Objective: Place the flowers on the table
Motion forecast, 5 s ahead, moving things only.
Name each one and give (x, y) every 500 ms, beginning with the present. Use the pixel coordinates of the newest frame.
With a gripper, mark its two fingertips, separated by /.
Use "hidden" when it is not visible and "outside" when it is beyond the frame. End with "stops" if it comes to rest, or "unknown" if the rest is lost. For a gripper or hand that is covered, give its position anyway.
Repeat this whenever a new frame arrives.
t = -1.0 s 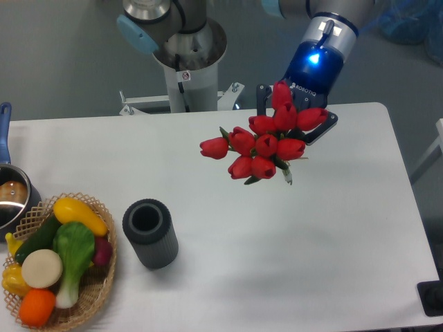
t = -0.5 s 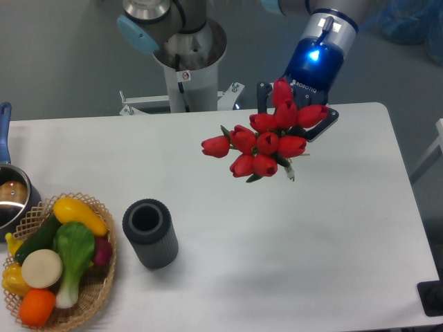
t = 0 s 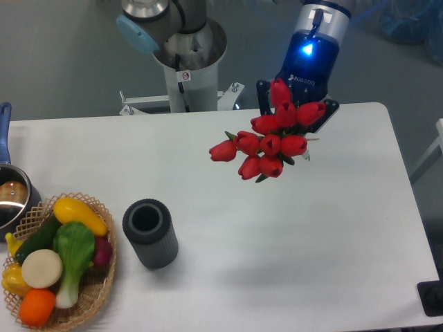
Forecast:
red tulip bouquet: (273, 136) (263, 152) (259, 169) (261, 182) (261, 196) (261, 206) (262, 213) (262, 216) (263, 220) (264, 226) (264, 228)
gripper: (289, 151)/(270, 145) (279, 163)/(262, 157) (277, 173)/(262, 168) (274, 189)/(261, 183) (269, 206)/(257, 198) (269, 215)/(257, 207) (270, 223)/(258, 215) (273, 227)/(258, 216) (276, 228)/(256, 214) (279, 229)/(255, 212) (305, 220)/(270, 200)

